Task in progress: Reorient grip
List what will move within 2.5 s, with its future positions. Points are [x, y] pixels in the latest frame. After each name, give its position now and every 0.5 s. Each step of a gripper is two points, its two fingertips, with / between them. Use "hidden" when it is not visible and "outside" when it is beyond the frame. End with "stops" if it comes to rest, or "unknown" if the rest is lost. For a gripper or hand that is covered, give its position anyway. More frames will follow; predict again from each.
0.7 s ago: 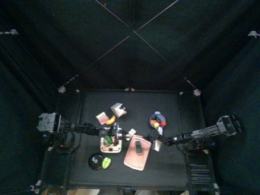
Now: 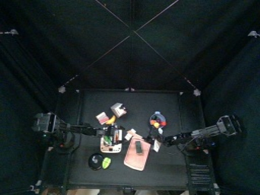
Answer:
light wooden utensil: [135, 135] [139, 138] [139, 139] [138, 138] stops
left gripper: [125, 129]/[126, 140] [124, 129]/[126, 140] [125, 130]/[126, 141] [128, 132]/[127, 142] [129, 135]/[129, 142] [131, 138]/[130, 141]

